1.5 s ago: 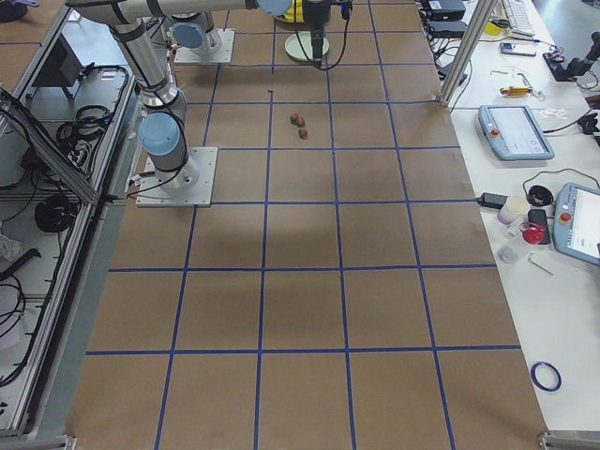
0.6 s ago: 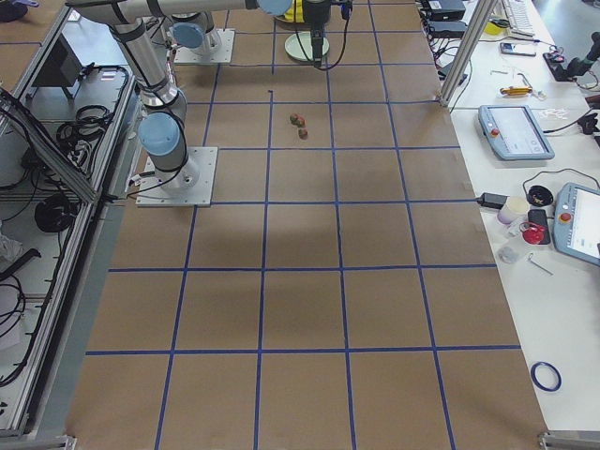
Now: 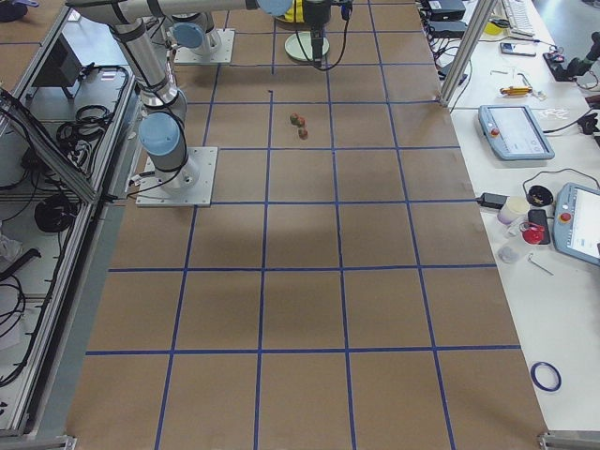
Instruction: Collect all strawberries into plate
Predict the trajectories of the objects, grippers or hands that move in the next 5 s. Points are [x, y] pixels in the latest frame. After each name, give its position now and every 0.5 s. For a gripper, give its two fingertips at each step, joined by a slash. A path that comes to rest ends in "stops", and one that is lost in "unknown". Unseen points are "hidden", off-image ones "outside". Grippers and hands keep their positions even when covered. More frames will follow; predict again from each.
red strawberry: [303, 133] [303, 133] [303, 133] [303, 133] [303, 133] [303, 133] [307, 122] [312, 107] [316, 95] stops
robot's right gripper: [317, 49]/[318, 67] [318, 59]/[318, 76] [316, 87]/[317, 103] [320, 108]/[323, 125] [308, 124]/[311, 140] [303, 128]/[305, 142] [301, 134]/[302, 140] [314, 119]/[315, 125] [313, 86]/[313, 91] [308, 80]/[308, 86] [308, 79]/[308, 90]

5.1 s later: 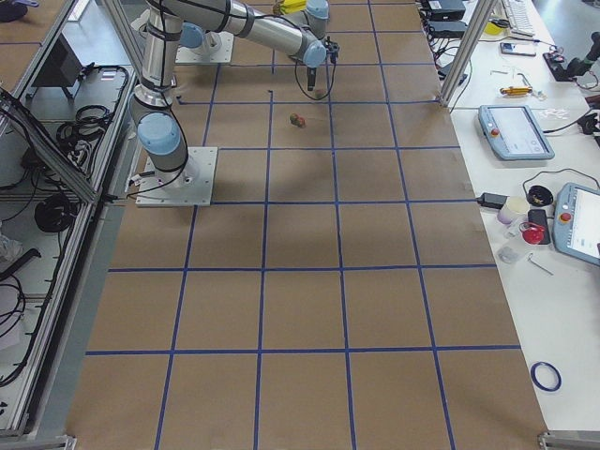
red strawberry: [300, 122] [300, 122] [300, 122] [300, 122] [300, 122] [301, 123] [307, 100] [306, 84] [295, 82] stops
robot's right gripper: [309, 77]/[309, 90] [310, 96]/[310, 111] [307, 115]/[302, 128] [304, 119]/[298, 131] [302, 123]/[299, 130] [304, 121]/[301, 127] [319, 101]/[317, 107] [305, 76]/[305, 83] [295, 78]/[294, 84] [296, 72]/[295, 84] [298, 80]/[298, 94]

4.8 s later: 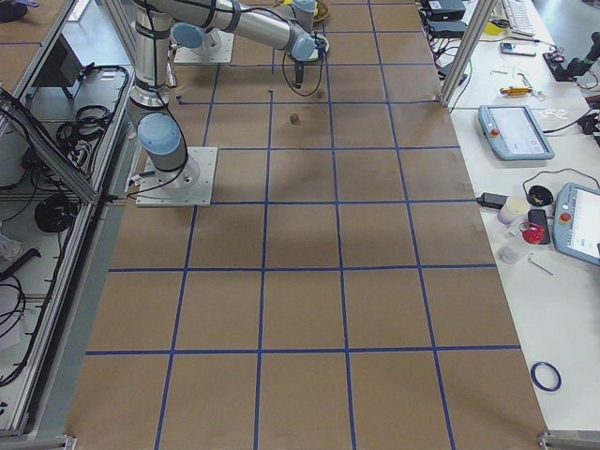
red strawberry: [294, 118] [294, 118] [294, 118] [297, 115] [301, 108] [305, 102] [310, 88] [315, 73] [312, 73] [308, 73] [304, 72]
robot's right gripper: [297, 75]/[297, 89] [293, 94]/[296, 109] [292, 102]/[295, 117] [291, 110]/[294, 123] [294, 116]/[295, 122] [303, 105]/[304, 111] [315, 79]/[315, 85] [316, 71]/[316, 77] [314, 71]/[313, 77] [314, 63]/[312, 78] [315, 74]/[315, 88]

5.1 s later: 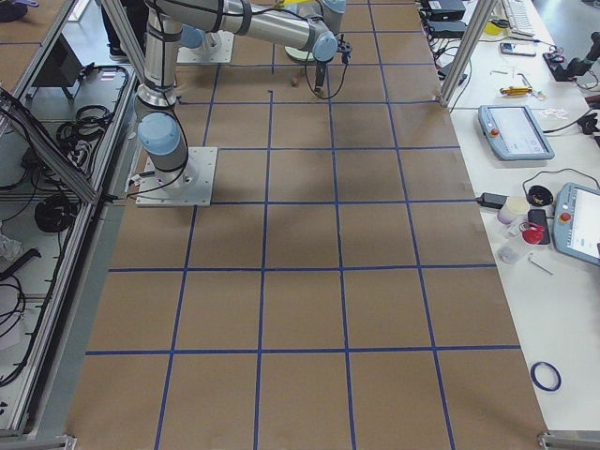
red strawberry: [303, 72] [303, 72] [303, 72] [303, 72] [303, 72] [303, 72] [303, 72] [303, 72] [303, 70] [306, 60] [309, 49]
robot's left gripper: outside outside outside outside outside/[314, 1] [309, 7]/[309, 19] [304, 40]/[305, 51] [301, 58]/[303, 68] [303, 66]/[305, 75] [306, 67]/[306, 72] [313, 48]/[313, 54]
robot's right gripper: [317, 77]/[316, 91] [321, 77]/[320, 93] [321, 66]/[320, 82] [326, 61]/[324, 76] [324, 49]/[323, 67] stops

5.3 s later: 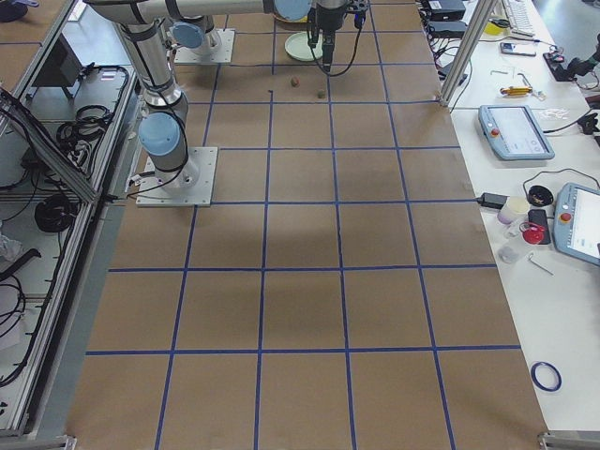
red strawberry: [294, 82] [294, 82] [294, 82] [294, 82] [294, 82] [294, 81] [305, 66] [308, 49] [306, 48] stops
red strawberry: [310, 44] [304, 46] [298, 48] stops
robot's left gripper: [311, 42]/[311, 47] [307, 42]/[307, 47] [309, 43]/[309, 55] [304, 63]/[307, 76] [295, 74]/[297, 86] [294, 81]/[295, 86] [303, 67]/[303, 73] [309, 45]/[309, 50] [305, 47]/[306, 53] [313, 45]/[315, 58] [322, 68]/[326, 79]

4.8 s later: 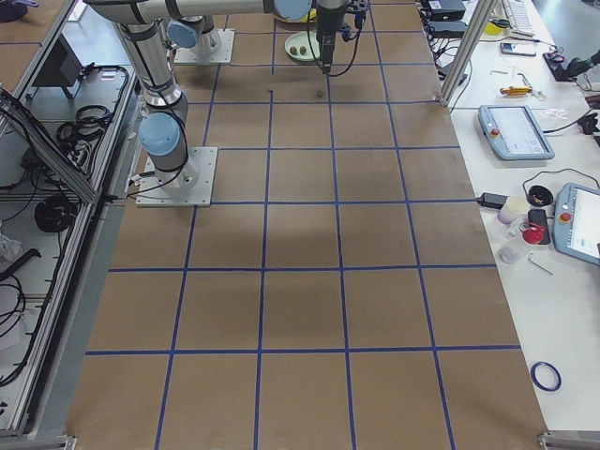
red strawberry: [321, 94] [321, 94] [321, 91] [321, 81] [320, 71] [312, 51] [306, 40] stops
robot's left gripper: [320, 60]/[323, 72] [324, 80]/[327, 92] [318, 87]/[321, 97] [319, 88]/[320, 93] [318, 65]/[319, 71] [309, 44]/[308, 49] [306, 37]/[305, 42] [314, 21]/[314, 33] outside/[327, 8] outside outside

